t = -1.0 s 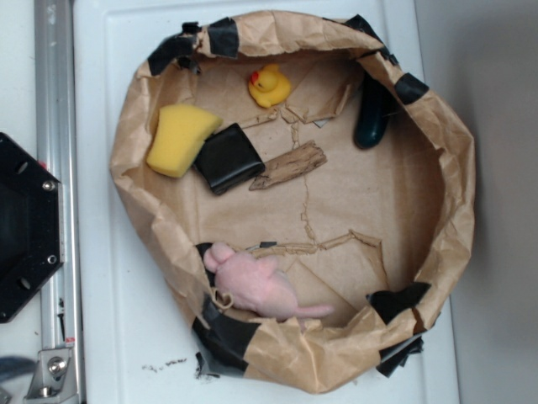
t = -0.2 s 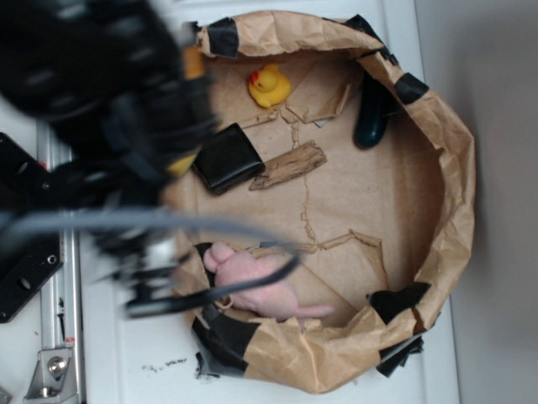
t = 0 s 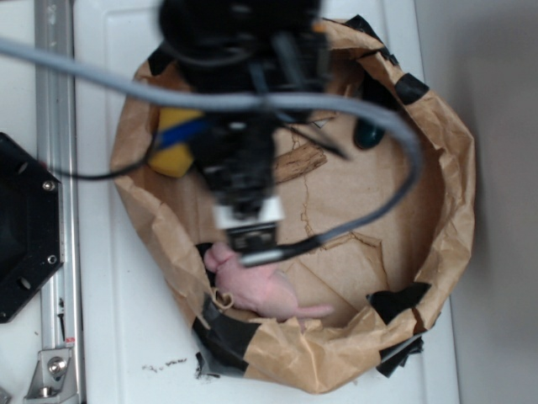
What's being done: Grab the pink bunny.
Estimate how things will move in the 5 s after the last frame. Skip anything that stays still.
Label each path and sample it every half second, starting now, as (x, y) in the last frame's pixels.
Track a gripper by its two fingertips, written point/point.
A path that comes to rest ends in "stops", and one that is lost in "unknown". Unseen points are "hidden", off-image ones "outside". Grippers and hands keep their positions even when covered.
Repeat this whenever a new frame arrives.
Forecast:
pink plush bunny: (259, 284) (259, 284) (259, 284) (261, 287) (271, 297) (262, 264) (256, 245) (256, 245) (256, 245) (272, 248) (328, 215)
black robot gripper: (245, 114)/(245, 168) (272, 141)/(262, 198) (298, 168)/(279, 227) (293, 226)/(275, 281) (296, 269)/(282, 306) (289, 226)/(275, 268) (304, 170)/(296, 222) (287, 186)/(278, 242) (271, 202)/(261, 261) (285, 229)/(274, 266) (331, 190)/(324, 234)

